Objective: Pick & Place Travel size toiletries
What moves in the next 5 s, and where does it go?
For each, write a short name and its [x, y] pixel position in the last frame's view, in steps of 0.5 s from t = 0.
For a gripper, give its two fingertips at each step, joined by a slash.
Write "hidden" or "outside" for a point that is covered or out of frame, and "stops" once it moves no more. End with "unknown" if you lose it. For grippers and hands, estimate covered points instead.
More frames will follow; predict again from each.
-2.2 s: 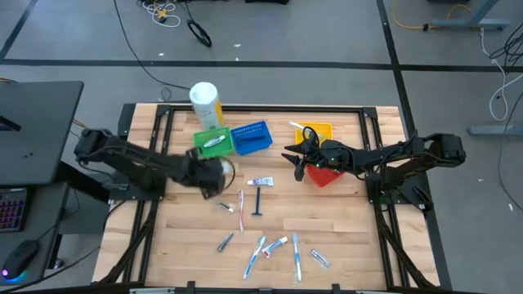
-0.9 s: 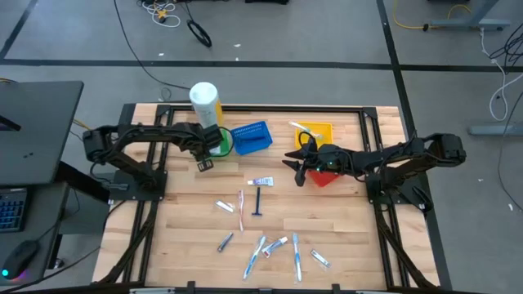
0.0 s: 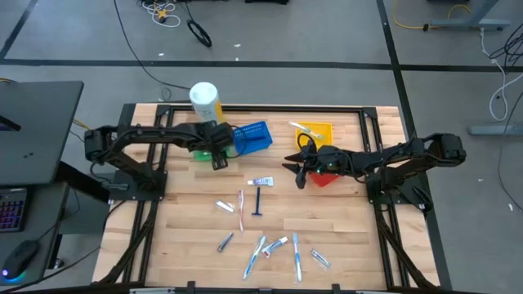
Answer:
dark blue razor: [257, 202] [257, 202] [257, 202] [257, 202] hidden hidden hidden hidden hidden hidden [251, 139]
robot's left gripper: [222, 142]/[225, 152] [237, 161]/[237, 172] [240, 173]/[238, 184] [254, 189]/[247, 199] [262, 201]/[253, 208] [263, 198]/[253, 202] [258, 200]/[252, 202] [254, 200]/[253, 201] [256, 173]/[254, 174] [258, 133]/[257, 135] [250, 135]/[251, 137]
robot's right gripper: [283, 165]/[285, 159] [283, 170]/[285, 163] [283, 170]/[285, 163] [283, 170]/[285, 163] [289, 175]/[291, 169] stops

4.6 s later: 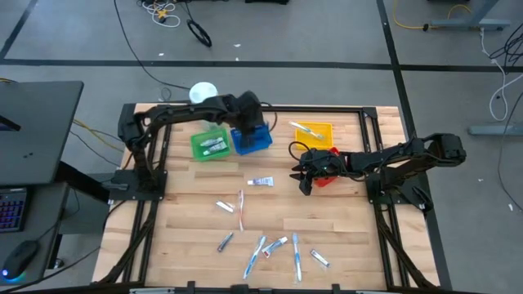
robot's left gripper: [255, 131]/[255, 132] [249, 135]/[250, 137] [247, 138]/[248, 141] [249, 135]/[251, 141] [252, 134]/[254, 139] [252, 153]/[253, 158] [253, 181]/[252, 187] [244, 178]/[244, 183] [246, 191]/[245, 197] [243, 199]/[236, 209] [244, 199]/[237, 209]
robot's right gripper: [290, 176]/[292, 170] [290, 175]/[292, 169] [290, 175]/[292, 169] [290, 175]/[292, 169] [290, 175]/[292, 169] [290, 175]/[292, 169] [290, 177]/[292, 171] [288, 186]/[289, 179] [282, 192]/[282, 184] [282, 191]/[281, 183] [280, 187]/[280, 179]

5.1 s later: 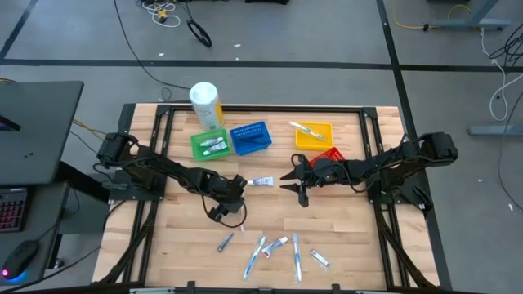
pink and white toothbrush: [241, 210] [247, 208] [257, 202] [267, 196] [270, 184] [271, 176] [274, 172] [275, 170] [277, 166] [279, 160] [281, 154]
robot's left gripper: [244, 200]/[237, 209] [244, 201]/[243, 202] [251, 196]/[251, 197] [262, 188]/[262, 188] [265, 178]/[265, 178] [263, 169]/[263, 169] [269, 166]/[269, 166] [272, 164]/[272, 164] [275, 163]/[275, 163] [276, 163]/[276, 163] [271, 164]/[271, 167]
robot's right gripper: [280, 187]/[280, 179] [280, 187]/[280, 179] [280, 187]/[280, 179] [280, 187]/[280, 179] [280, 186]/[280, 179] [278, 186]/[278, 178] [278, 180]/[278, 173] [276, 171]/[278, 166] [274, 169]/[275, 163] [275, 167]/[275, 165] [278, 161]/[279, 159]

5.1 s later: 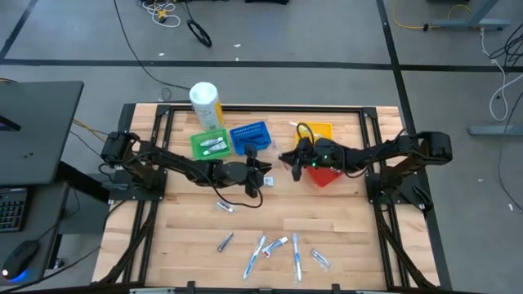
pink and white toothbrush: [281, 153] hidden hidden hidden [311, 131] stops
robot's left gripper: [271, 164]/[271, 167] [271, 158]/[271, 163] [271, 158]/[271, 162] [270, 159]/[270, 163] [269, 160]/[269, 164] [268, 160]/[268, 164] [268, 160]/[268, 164] [268, 159]/[268, 163] [271, 144]/[272, 148] stops
robot's right gripper: [279, 157]/[280, 155] [311, 127]/[312, 126] [312, 128]/[314, 126] [309, 130]/[312, 125] [293, 135]/[296, 130] [283, 173]/[284, 167] [297, 227]/[296, 222] [317, 246]/[319, 242] [319, 259]/[322, 254] [314, 256]/[317, 251] [315, 253]/[316, 250]

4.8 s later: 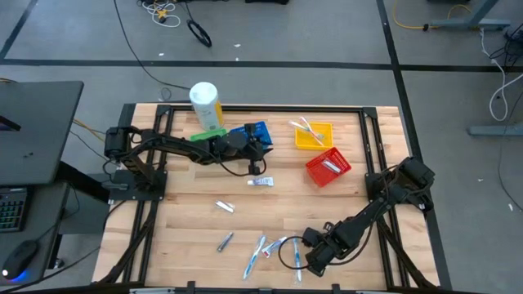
robot's left gripper: [272, 144]/[272, 148] [272, 144]/[272, 148] [272, 147]/[273, 151] [270, 158]/[271, 162] [270, 157]/[271, 161] [269, 158]/[270, 162] [252, 175]/[252, 178] [252, 183]/[251, 186] [251, 178]/[250, 183] [257, 181]/[250, 190] [263, 186]/[256, 195]
robot's right gripper: [316, 254]/[317, 250] [313, 230]/[314, 228] [321, 163]/[323, 160] [321, 164]/[324, 160] [305, 157]/[309, 151] [276, 156]/[278, 149] stops

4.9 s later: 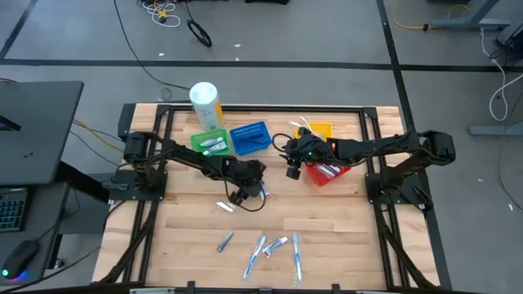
small white toothpaste tube: [261, 189] [261, 189] [259, 187] [245, 173] hidden hidden hidden [209, 148] stops
robot's left gripper: [263, 184]/[256, 194] [260, 186]/[255, 194] [259, 187]/[257, 191] [251, 175]/[250, 180] [219, 145]/[220, 150] [210, 145]/[212, 150] [222, 143]/[225, 152] [232, 165]/[233, 173] [234, 189]/[233, 198] [243, 206]/[242, 215] [247, 221]/[249, 229]
robot's right gripper: [280, 155]/[282, 148] [279, 156]/[281, 149] [279, 156]/[281, 149] [279, 156]/[281, 149] [279, 156]/[281, 149] [279, 156]/[281, 149] [279, 156]/[281, 149] [279, 156]/[281, 149] [279, 156]/[281, 149] [277, 165]/[279, 158] [276, 176]/[277, 169]

